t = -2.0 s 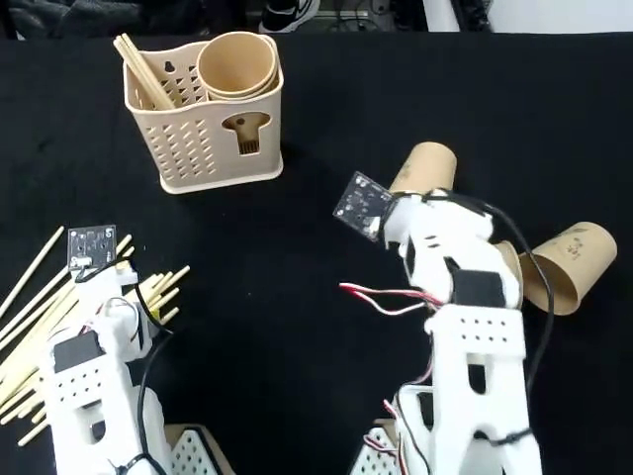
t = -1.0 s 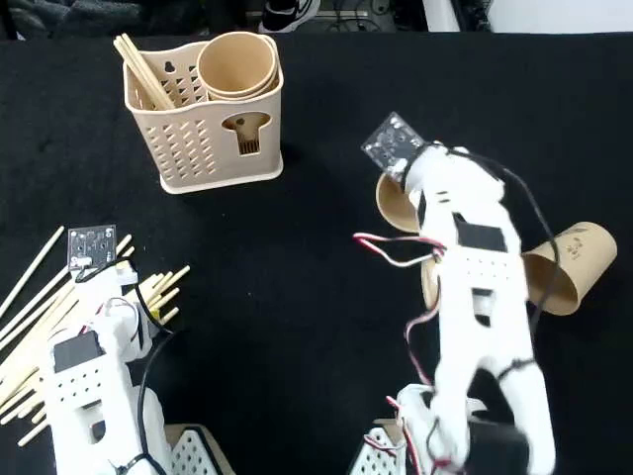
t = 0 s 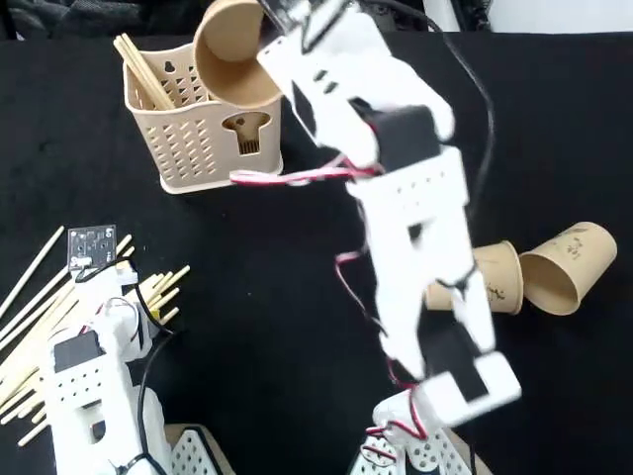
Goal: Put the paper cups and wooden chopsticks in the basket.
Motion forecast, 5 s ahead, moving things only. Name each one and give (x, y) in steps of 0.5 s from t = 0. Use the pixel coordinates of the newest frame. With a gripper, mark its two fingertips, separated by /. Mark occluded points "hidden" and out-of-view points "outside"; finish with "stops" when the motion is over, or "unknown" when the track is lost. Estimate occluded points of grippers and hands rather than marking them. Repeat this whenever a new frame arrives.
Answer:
brown paper cup: (240, 54) (231, 55) (238, 47) (238, 57) (238, 67) (237, 73) stops
brown paper cup: (567, 267) (567, 267) (567, 267) (567, 267) (567, 267) (567, 267) (567, 267) (567, 268) (549, 238) (505, 160) (342, 88)
right gripper: (274, 60)/(282, 62) (261, 57)/(269, 60) (257, 51)/(278, 57) (331, 83)/(352, 89) (405, 115)/(426, 120) (503, 178)/(524, 187) (545, 265)/(569, 277) (559, 283)/(581, 293) (558, 256)/(569, 262) (532, 183)/(541, 188) (374, 99)/(381, 103)

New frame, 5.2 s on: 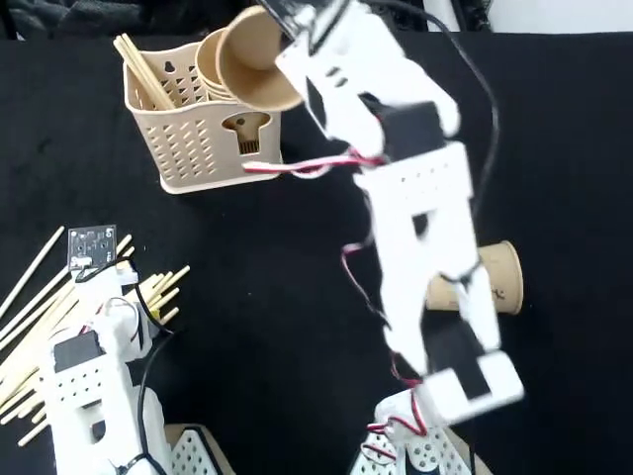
brown paper cup: (264, 59) (246, 49) (232, 49) (232, 49) (232, 58) (235, 60) (237, 64) stops
right gripper: (297, 64)/(305, 67) (277, 53)/(285, 56) (265, 54)/(273, 57) (255, 50)/(278, 57) (240, 75)/(260, 79) (231, 75)/(251, 77) (347, 122)/(367, 127) (427, 172)/(446, 180) (481, 224)/(500, 235) (512, 260)/(532, 273) (502, 270)/(522, 283)

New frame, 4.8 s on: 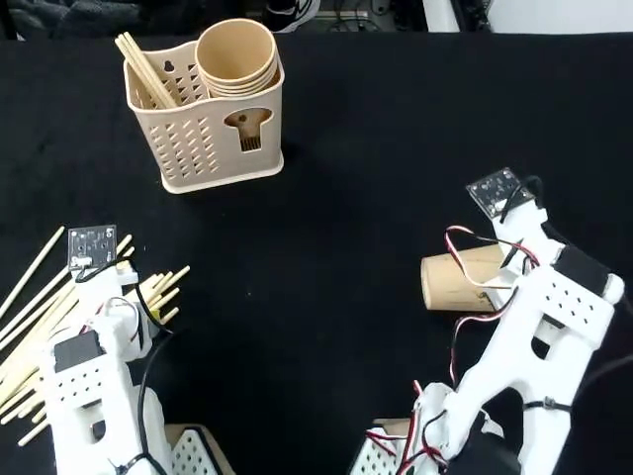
brown paper cup: (474, 279) (447, 278) (448, 280) (448, 281) (451, 277) (449, 242) (433, 175) (345, 59) (282, 18) (267, 12) (262, 17)
right gripper: (508, 267)/(529, 280) (493, 275)/(512, 288) (493, 276)/(514, 289) (481, 281)/(500, 297) (468, 291)/(479, 306) (476, 273)/(479, 281) (478, 217)/(475, 227) (403, 102)/(399, 114) (329, 50)/(326, 60) (311, 42)/(308, 51) (303, 43)/(300, 53)

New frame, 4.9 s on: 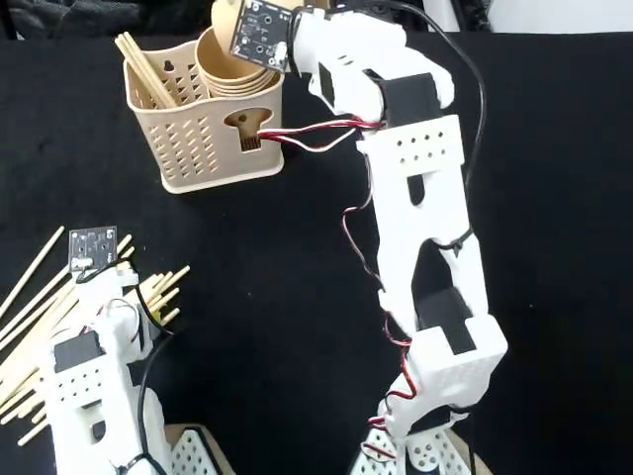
brown paper cup: (238, 72) (238, 72) hidden hidden hidden (240, 72) (240, 72) (240, 72) (240, 77) (260, 94) (286, 114)
brown paper cup: (237, 65) (237, 65) hidden hidden hidden (239, 66) (239, 66) (239, 66) (239, 71) (260, 89) (287, 109)
brown paper cup: (265, 14) (247, 28) (238, 26) (238, 46) hidden (238, 60) (238, 60) (238, 60) (238, 64) (260, 82) (288, 102)
beige plastic basket: (207, 116) (207, 116) (206, 108) (208, 117) (209, 117) (209, 117) (209, 117) (209, 117) (209, 119) (225, 130) (245, 143)
left gripper: (151, 321)/(139, 323) (151, 321)/(139, 323) (151, 321)/(139, 323) (151, 321)/(139, 323) (151, 321)/(139, 323) (144, 291)/(131, 293) (135, 200)/(116, 202) (128, 114)/(99, 125) (130, 86)/(104, 112) (152, 100)/(134, 120) (178, 121)/(168, 129)
right gripper: (307, 44)/(304, 53) (288, 41)/(287, 51) (256, 40)/(258, 53) (243, 42)/(243, 63) (304, 43)/(297, 65) (494, 139)/(504, 148) (466, 230)/(477, 235) (431, 279)/(441, 282) (423, 287)/(433, 289) stops

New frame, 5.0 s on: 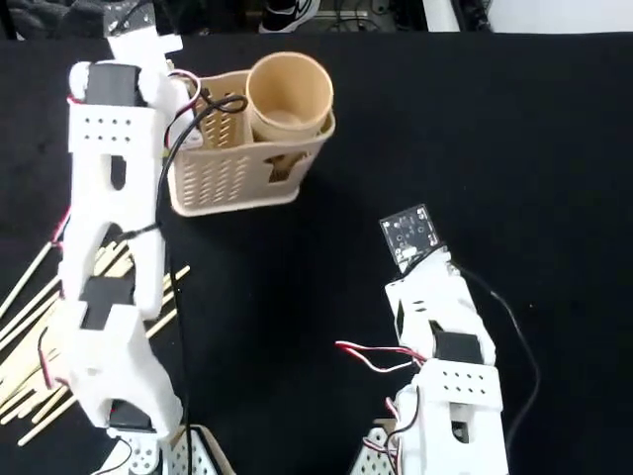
brown paper cup: (286, 114) (294, 139) (301, 166) (299, 149) stops
brown paper cup: (287, 109) (294, 134) (301, 161) (299, 144) stops
brown paper cup: (288, 102) (295, 127) (301, 154) (299, 138) stops
beige plastic basket: (245, 143) (257, 168) (266, 187) (263, 181) stops
wooden chopstick: (71, 302) (71, 302) (71, 302) (71, 302) (71, 302) (71, 302) (68, 300) (61, 296) (72, 246) (87, 185) (99, 122)
left gripper: (178, 121)/(168, 129) (192, 145)/(182, 152) (202, 171)/(192, 177) (215, 146)/(172, 158) (184, 102)/(136, 117) (111, 197)/(76, 205) (70, 259)/(46, 261) (78, 272)/(64, 269) (88, 224)/(76, 222) (98, 161)/(86, 161) (103, 94)/(90, 95)

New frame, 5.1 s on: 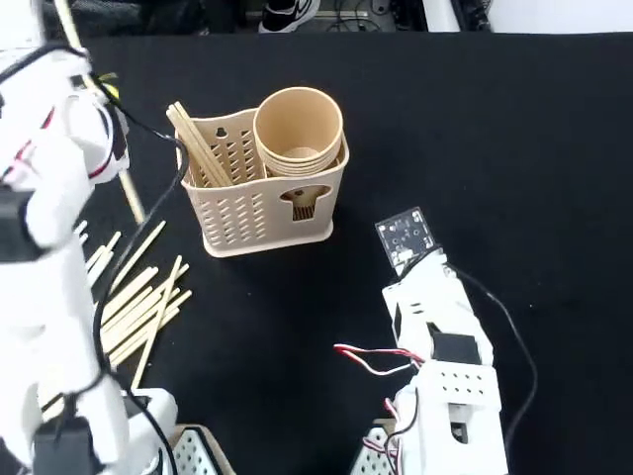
wooden chopstick: (99, 107) (161, 47) (194, 94) (201, 117) (209, 140) (217, 163) stops
pile of wooden chopsticks: (83, 326) (83, 326) (83, 326) (83, 326) (83, 326) (83, 326) (83, 326) (84, 326) (87, 325) (96, 325) (102, 325)
left gripper: (99, 76)/(84, 79) (131, 0)/(121, 8) (198, 71)/(185, 75) outside outside outside (1, 291)/(0, 284) (5, 291)/(0, 283) (14, 301)/(0, 289) outside outside
right gripper: (421, 288)/(431, 290) (421, 288)/(431, 290) (421, 288)/(431, 290) (397, 279)/(407, 279) (373, 270)/(382, 268) (348, 261)/(358, 257) (286, 224)/(297, 218) (267, 217)/(278, 210) (214, 259)/(224, 247) (144, 290)/(156, 267) (103, 309)/(115, 279)

